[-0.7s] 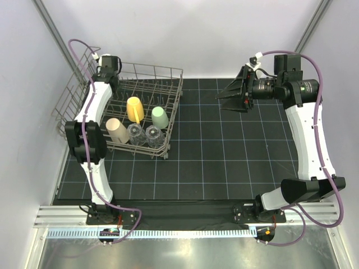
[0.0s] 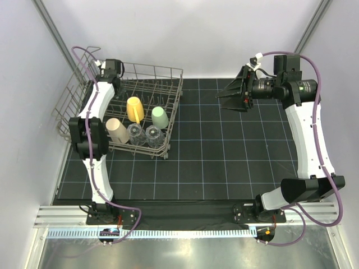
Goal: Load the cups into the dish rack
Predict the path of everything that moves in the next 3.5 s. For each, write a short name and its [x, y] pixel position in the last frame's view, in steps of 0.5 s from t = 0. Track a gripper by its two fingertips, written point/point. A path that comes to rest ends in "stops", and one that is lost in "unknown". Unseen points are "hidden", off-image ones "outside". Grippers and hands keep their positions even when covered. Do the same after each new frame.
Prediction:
robot's left gripper: [115, 96]/[117, 95] [113, 99]/[115, 99] [114, 103]/[117, 101] [110, 103]/[120, 98] [104, 89]/[119, 80] [145, 100]/[162, 96] [165, 128]/[175, 130] unknown
robot's right gripper: [217, 96]/[221, 106] [216, 95]/[220, 104] [216, 94]/[220, 104] [216, 93]/[220, 104] [219, 94]/[224, 103] [211, 112]/[222, 120] [206, 144]/[222, 150] unknown

